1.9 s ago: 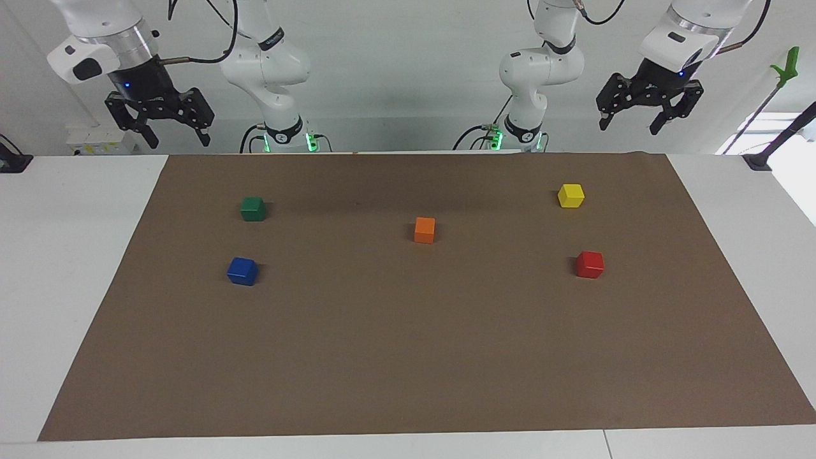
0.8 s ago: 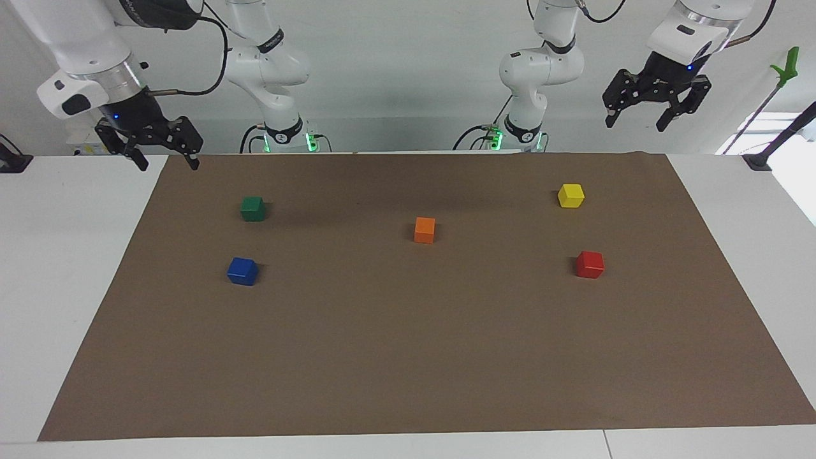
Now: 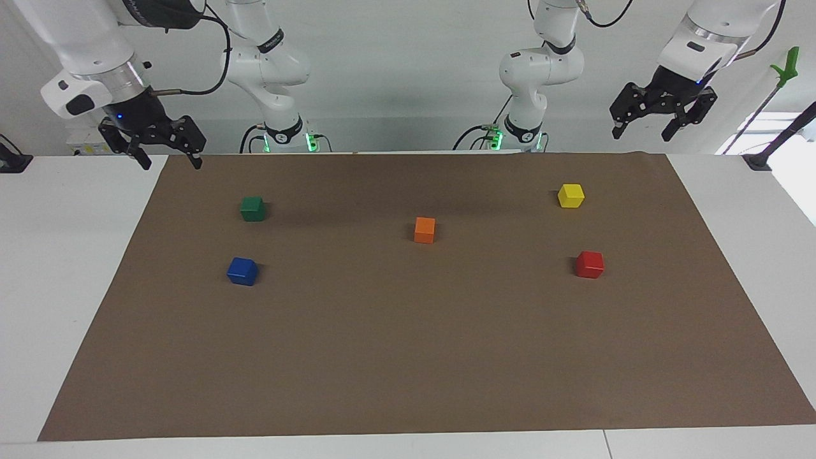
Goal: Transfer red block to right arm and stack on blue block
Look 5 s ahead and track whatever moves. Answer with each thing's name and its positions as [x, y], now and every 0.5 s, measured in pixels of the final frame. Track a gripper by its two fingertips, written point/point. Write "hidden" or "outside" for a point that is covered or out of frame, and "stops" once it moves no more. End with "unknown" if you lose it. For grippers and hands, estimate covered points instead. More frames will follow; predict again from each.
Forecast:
red block: [589, 264] [589, 264] [589, 264] [589, 264] [590, 264] [584, 246] [511, 176] [430, 140] [396, 137] [376, 138] [374, 142]
robot's left gripper: [618, 149]/[663, 150] [614, 195]/[655, 195] [597, 237]/[634, 235] [583, 262]/[616, 261] [576, 268]/[602, 267] [573, 241]/[590, 236] [469, 155]/[483, 149] [427, 147]/[431, 133] [386, 152]/[384, 136] [373, 148]/[373, 133] [372, 150]/[374, 137]
robot's right gripper: [149, 165]/[197, 165] [148, 164]/[196, 164] [148, 163]/[196, 163] [146, 163]/[194, 163] [180, 176]/[222, 171] [225, 197]/[252, 180] [275, 194]/[282, 164] [320, 169]/[311, 134] [351, 166]/[331, 135] [373, 157]/[352, 126] [377, 153]/[355, 123]

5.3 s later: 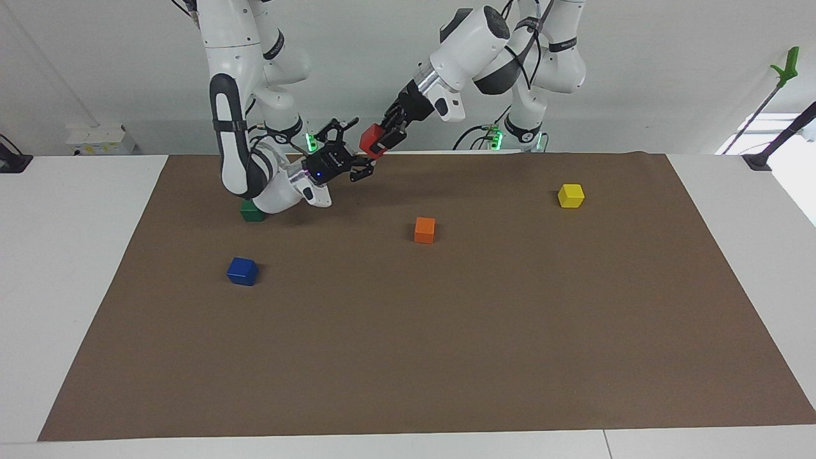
red block: [374, 142] [376, 138] [376, 138] [376, 138] [376, 138] [376, 137] [375, 136] [375, 149] [372, 151] [360, 151] [329, 165]
robot's left gripper: [372, 150]/[374, 137] [372, 146]/[375, 134] [374, 146]/[377, 134] [374, 146]/[377, 134] [374, 146]/[377, 134] [374, 147]/[378, 129] [381, 152]/[385, 131] [448, 177]/[443, 152] [552, 197]/[558, 177] [583, 172]/[619, 161] [598, 160]/[639, 153]
robot's right gripper: [382, 151]/[359, 121] [385, 144]/[371, 125] [386, 144]/[373, 125] [387, 144]/[373, 125] [387, 144]/[373, 125] [386, 143]/[373, 124] [385, 144]/[371, 124] [385, 155]/[373, 135] [379, 163]/[371, 141] [363, 158]/[363, 134] [321, 173]/[333, 154]

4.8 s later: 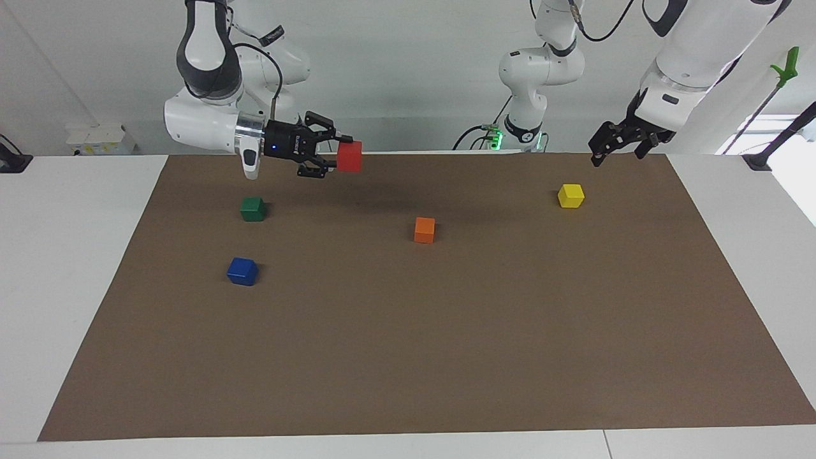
red block: [349, 157] [307, 174] [249, 201] [231, 226] [227, 254] [231, 261] [233, 262] stops
robot's left gripper: [598, 162]/[639, 154] [590, 157]/[632, 151] [593, 149]/[635, 144] [596, 142]/[639, 138] stops
robot's right gripper: [345, 166]/[351, 144] [290, 180]/[308, 165] [238, 197]/[261, 190] [218, 225]/[243, 223] [215, 245]/[240, 247] [220, 253]/[244, 256] [222, 255]/[245, 257] [223, 255]/[246, 257] [227, 257]/[249, 259] [226, 256]/[252, 259] [217, 252]/[254, 256]

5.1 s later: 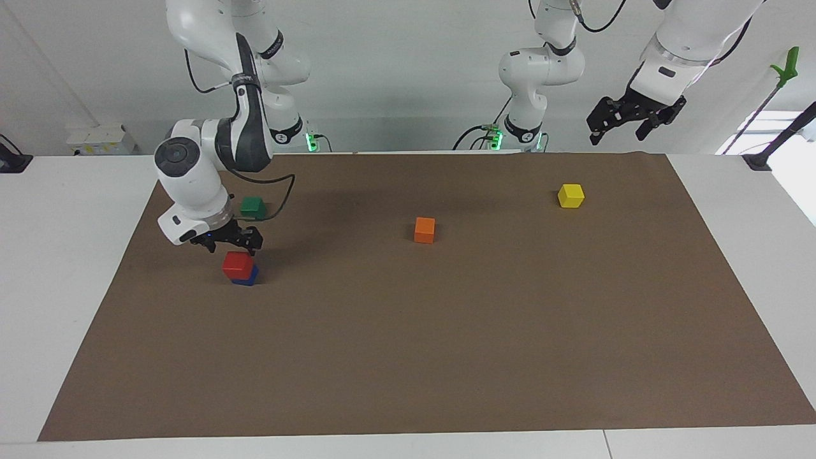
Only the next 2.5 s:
robot's right gripper: [213, 249]/[250, 252] [179, 201]/[224, 201] [165, 156]/[212, 156] [146, 153]/[193, 152] [139, 164]/[188, 164] [138, 167]/[188, 167]

